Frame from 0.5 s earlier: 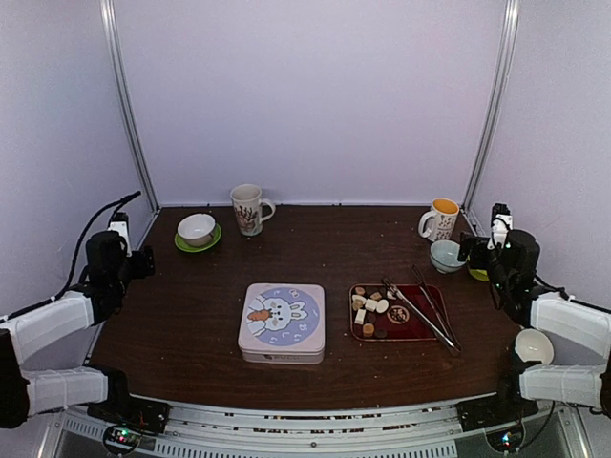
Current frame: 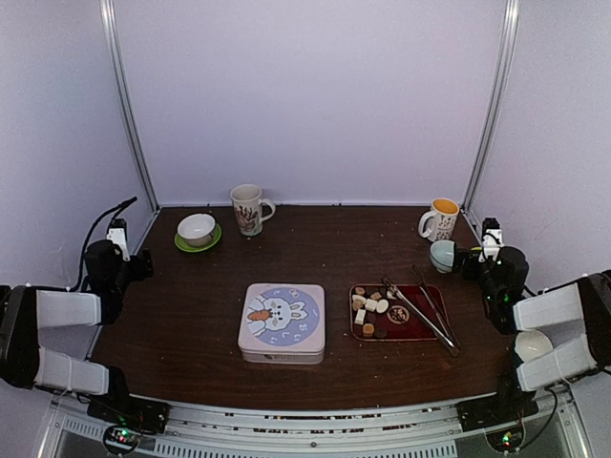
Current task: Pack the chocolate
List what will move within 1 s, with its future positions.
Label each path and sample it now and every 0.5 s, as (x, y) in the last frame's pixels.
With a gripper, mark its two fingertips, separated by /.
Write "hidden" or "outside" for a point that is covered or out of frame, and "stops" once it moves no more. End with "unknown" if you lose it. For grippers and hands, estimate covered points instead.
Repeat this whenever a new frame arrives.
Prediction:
robot's left gripper: (114, 252)/(147, 250) (128, 247)/(160, 250) (128, 243)/(160, 246)

